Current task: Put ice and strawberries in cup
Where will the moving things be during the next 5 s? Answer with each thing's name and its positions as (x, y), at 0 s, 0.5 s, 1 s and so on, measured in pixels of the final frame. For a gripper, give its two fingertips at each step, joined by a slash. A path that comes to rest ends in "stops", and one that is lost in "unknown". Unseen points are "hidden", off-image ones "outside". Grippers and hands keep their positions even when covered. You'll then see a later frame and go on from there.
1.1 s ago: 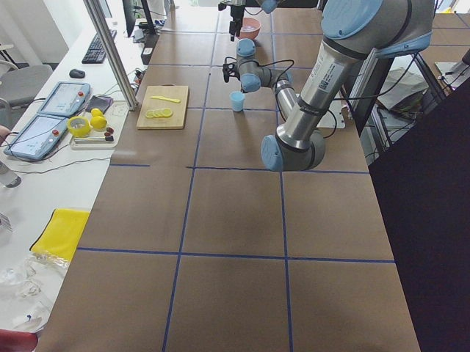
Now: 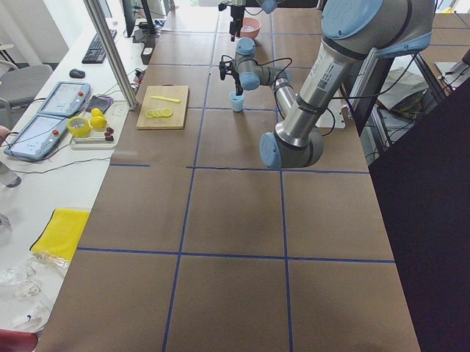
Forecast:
right gripper: (237, 95)/(241, 95) (234, 96)/(238, 96) (218, 125)/(224, 126) (200, 158)/(208, 161) (182, 190)/(193, 195) (190, 208)/(201, 211) (198, 225)/(209, 227) (203, 235)/(214, 237) (205, 237)/(215, 239) (207, 240)/(217, 242) (208, 245)/(219, 248)

